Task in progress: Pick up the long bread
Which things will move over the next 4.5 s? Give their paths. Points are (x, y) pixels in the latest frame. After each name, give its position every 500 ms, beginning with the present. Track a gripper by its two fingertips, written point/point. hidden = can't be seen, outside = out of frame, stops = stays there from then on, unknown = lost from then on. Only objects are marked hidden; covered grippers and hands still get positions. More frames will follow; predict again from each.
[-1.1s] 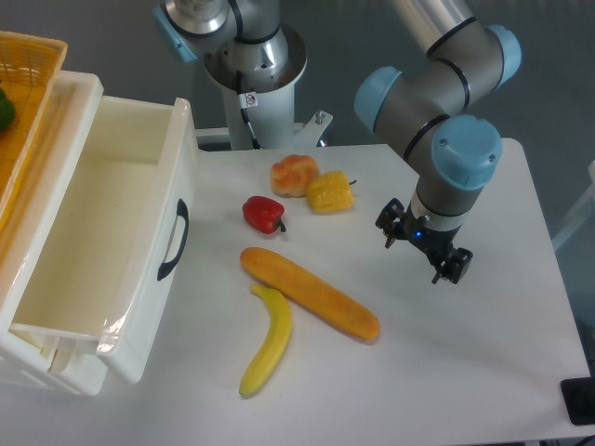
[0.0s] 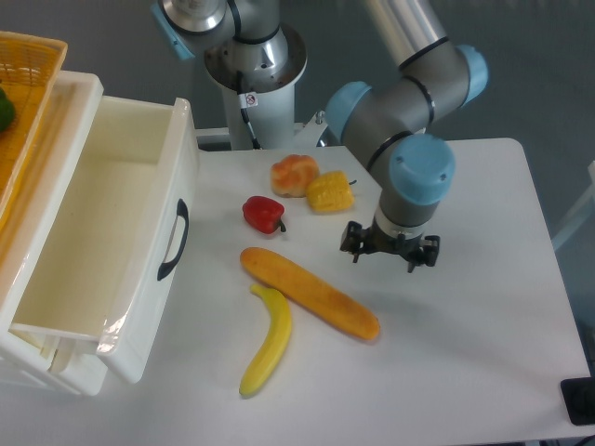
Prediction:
long orange bread: (310, 294) (310, 294) (310, 294) (310, 294) (310, 294) (310, 295) (332, 296) (372, 284) (404, 261) (421, 248)
gripper: (409, 267)/(359, 257) (378, 268)/(332, 279) (377, 284)/(337, 307) (374, 296)/(335, 322) (360, 306)/(334, 322) (350, 312)/(349, 313) (368, 314)/(368, 314) (402, 308)/(402, 308) (431, 289)/(431, 289) (440, 263)/(440, 263)

